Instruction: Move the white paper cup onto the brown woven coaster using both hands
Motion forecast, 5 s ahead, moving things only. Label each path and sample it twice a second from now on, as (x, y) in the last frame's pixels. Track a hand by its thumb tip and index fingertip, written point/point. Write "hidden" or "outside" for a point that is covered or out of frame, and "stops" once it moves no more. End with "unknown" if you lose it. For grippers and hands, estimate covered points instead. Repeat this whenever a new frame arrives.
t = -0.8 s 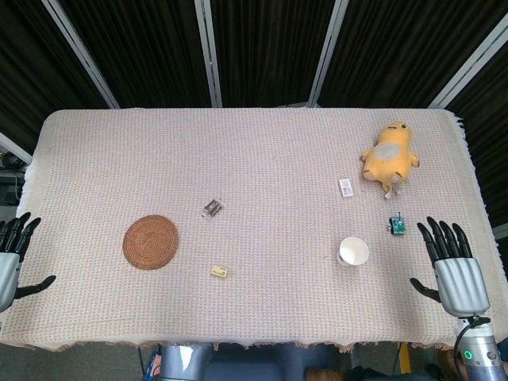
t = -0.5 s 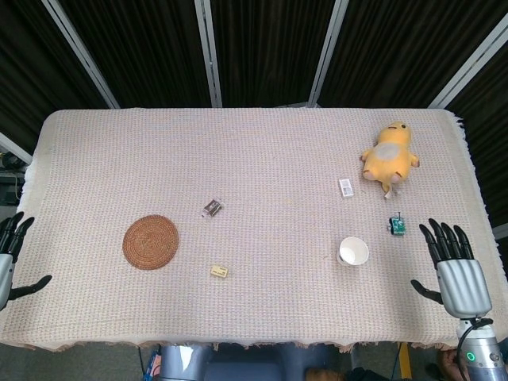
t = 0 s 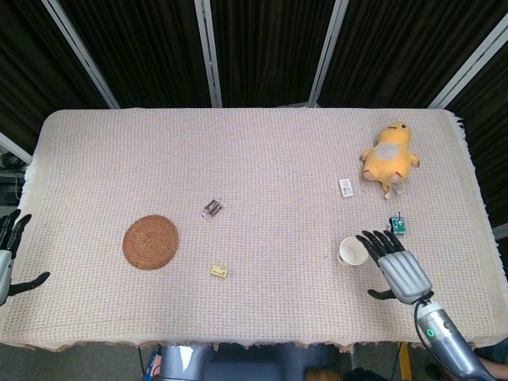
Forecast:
white paper cup: (352, 252) (352, 252) (342, 251) (296, 242) (253, 233) (245, 232) (247, 233) (247, 233) (247, 233) (245, 233) (232, 224)
left robot hand: (49, 273)/(31, 214) (48, 272)/(29, 214) (48, 272)/(29, 213) (46, 268)/(26, 210) (41, 265)/(19, 207) (58, 259)/(43, 200) (135, 250)/(144, 195) (210, 248)/(240, 204) (235, 250)/(266, 214) (236, 248)/(263, 216) (225, 237)/(247, 205)
right robot hand: (368, 291)/(356, 236) (354, 276)/(339, 225) (342, 263)/(331, 230) (298, 249)/(284, 225) (266, 252)/(239, 217) (294, 254)/(266, 207) (357, 258)/(346, 206) (394, 258)/(396, 204) (404, 254)/(411, 198) stops

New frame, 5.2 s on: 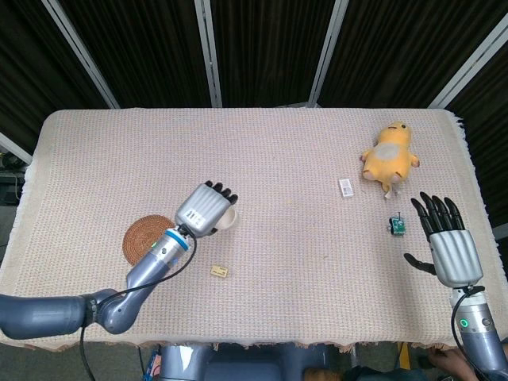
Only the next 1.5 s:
white paper cup: (224, 217) (148, 233) stops
left robot hand: (217, 230)/(237, 198) (139, 247)/(154, 211) (138, 249)/(160, 204) (117, 240)/(126, 185)
right robot hand: (404, 255)/(411, 199) (398, 259)/(402, 204) stops

